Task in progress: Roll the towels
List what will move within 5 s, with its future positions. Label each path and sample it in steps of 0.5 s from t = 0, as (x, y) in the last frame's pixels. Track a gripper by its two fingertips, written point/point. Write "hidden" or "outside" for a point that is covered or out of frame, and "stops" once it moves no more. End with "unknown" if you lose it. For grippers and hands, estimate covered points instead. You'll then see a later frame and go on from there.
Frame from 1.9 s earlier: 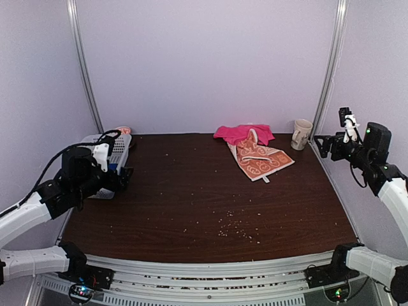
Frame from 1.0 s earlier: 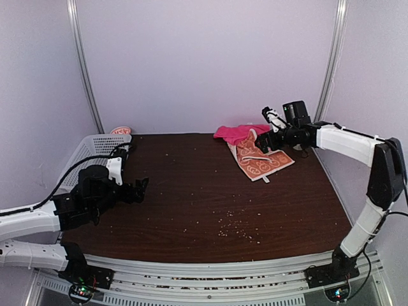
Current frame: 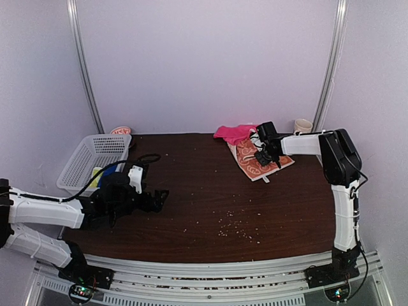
orange bunny-print towel: (258, 158) (258, 144) (255, 129) (254, 134) (272, 126) (248, 141) (271, 137) (259, 148) (261, 160) (267, 167) (271, 166)
robot's left gripper: (146, 185)/(168, 192) (152, 183)/(174, 190) (172, 172)/(195, 181) (197, 176)/(218, 188) (225, 181)/(246, 194) (218, 175)/(240, 185) (214, 176)/(219, 178) (247, 171)/(270, 184) (260, 185)/(277, 203) (250, 184)/(267, 200) (268, 174)/(284, 189)
robot's right gripper: (264, 156)/(267, 154) (266, 122)/(266, 122) (265, 71)/(266, 71) (276, 65)/(277, 65) (270, 79)/(270, 78) (269, 74)/(270, 73) (271, 78)/(272, 78) (273, 94)/(273, 94) (292, 112)/(292, 112) (294, 129)/(295, 128) (316, 142)/(316, 141)

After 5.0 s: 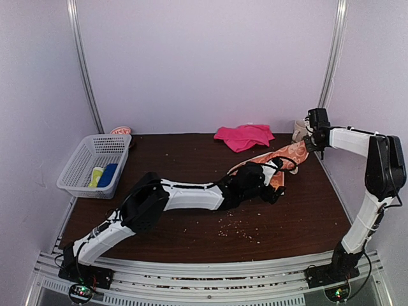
orange bunny-print towel: (272, 166) (267, 168) (266, 169) (243, 176) (235, 177) (235, 177) (234, 177) (233, 177) (226, 179) (214, 186) (214, 187)
robot's left gripper: (268, 174)/(285, 189) (257, 182)/(274, 192) (240, 180)/(257, 185) (207, 184)/(226, 194) (219, 192)/(229, 212) (211, 198)/(216, 215) (212, 199)/(214, 210) (212, 205)/(212, 206) (194, 193)/(194, 194) (163, 200)/(163, 200) (160, 202)/(160, 203)
robot's right gripper: (316, 143)/(317, 142) (310, 149)/(311, 149) (305, 149)/(306, 149) (291, 149)/(291, 149) (289, 161)/(290, 161) (291, 160)/(292, 160) (292, 160)/(292, 160) (290, 161)/(290, 161) (281, 167)/(282, 166) (262, 191)/(263, 188) (266, 200)/(270, 187)

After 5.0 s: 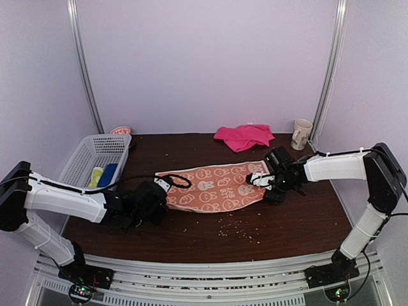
orange bunny-print towel: (214, 187) (214, 187) (215, 187) (217, 185) (235, 185) (295, 206) (300, 209) stops
robot's left gripper: (160, 202)/(161, 203) (161, 202)/(161, 202) (161, 202)/(161, 202) (166, 187)/(166, 187) (154, 153)/(155, 153) (177, 175)/(190, 193) (245, 181)/(259, 197) (264, 204)/(273, 207) (270, 214)/(279, 216) (262, 214)/(274, 217) (266, 216)/(275, 218)
robot's right gripper: (266, 199)/(270, 186) (273, 201)/(277, 188) (281, 200)/(283, 195) (282, 171)/(282, 170) (300, 130)/(301, 130) (312, 149)/(312, 148) (324, 157)/(324, 157) stops

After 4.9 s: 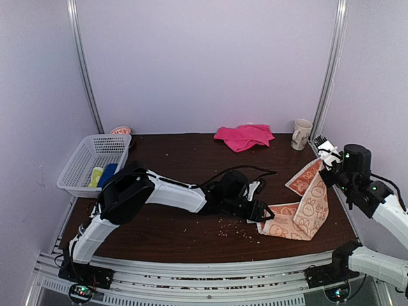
orange bunny-print towel: (301, 209) (301, 209) (301, 209) (300, 208) (290, 205) (281, 202) (261, 207) stops
robot's left gripper: (264, 216)/(274, 218) (264, 218)/(274, 220) (266, 220)/(273, 221) (267, 223)/(272, 224) (267, 222)/(268, 222) (246, 208)/(246, 208) (214, 217)/(214, 217) (209, 222)/(218, 231) (208, 206)/(219, 217) (218, 206)/(224, 213) (216, 209)/(220, 213)
robot's right gripper: (325, 159)/(326, 158) (325, 158)/(326, 158) (325, 158)/(326, 158) (325, 158)/(326, 157) (323, 159)/(323, 158) (299, 151)/(300, 150) (287, 166)/(288, 166) (288, 175)/(289, 175) stops

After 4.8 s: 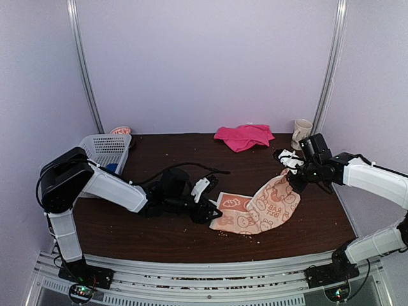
orange bunny-print towel: (261, 208) (260, 204) (241, 193) (217, 185) (215, 191) (215, 190) (217, 185) (219, 179) (220, 182) (220, 187) (220, 190)
robot's left gripper: (216, 208)/(222, 215) (216, 210)/(216, 210) (180, 154)/(180, 154) (141, 146)/(141, 146) (141, 154)/(142, 154) (152, 162)/(153, 162) (167, 157)/(168, 157) (166, 158)/(166, 158) (163, 161)/(163, 162) (160, 170)/(160, 171) (161, 175)/(161, 175)
robot's right gripper: (287, 177)/(287, 177) (288, 177)/(289, 176) (304, 165)/(304, 165) (310, 175)/(310, 174) (310, 171)/(309, 171) (289, 167)/(290, 166) (268, 150)/(268, 149) (273, 152)/(273, 152) (274, 156)/(274, 156) (277, 167)/(277, 167) (279, 172)/(279, 171)

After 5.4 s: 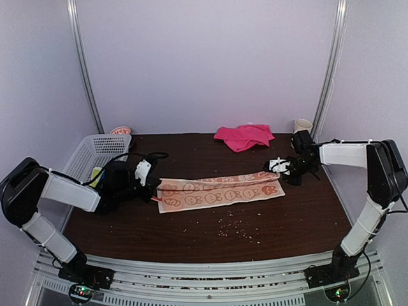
robot's left gripper: (160, 181)/(160, 181) (161, 188)/(161, 188) (161, 194)/(162, 194) (161, 198)/(162, 199) (158, 197)/(163, 201) (149, 193)/(162, 202) (139, 187)/(159, 196) (173, 172)/(174, 173) (177, 188)/(178, 188) (176, 186)/(179, 187) (169, 176)/(183, 182)
robot's right gripper: (281, 178)/(281, 178) (282, 184)/(282, 183) (282, 186)/(282, 185) (283, 188)/(283, 188) (283, 193)/(283, 189) (286, 198)/(285, 190) (283, 183)/(283, 173) (265, 160)/(266, 160) (272, 167)/(272, 167) (275, 173)/(276, 173) (277, 162)/(277, 162)

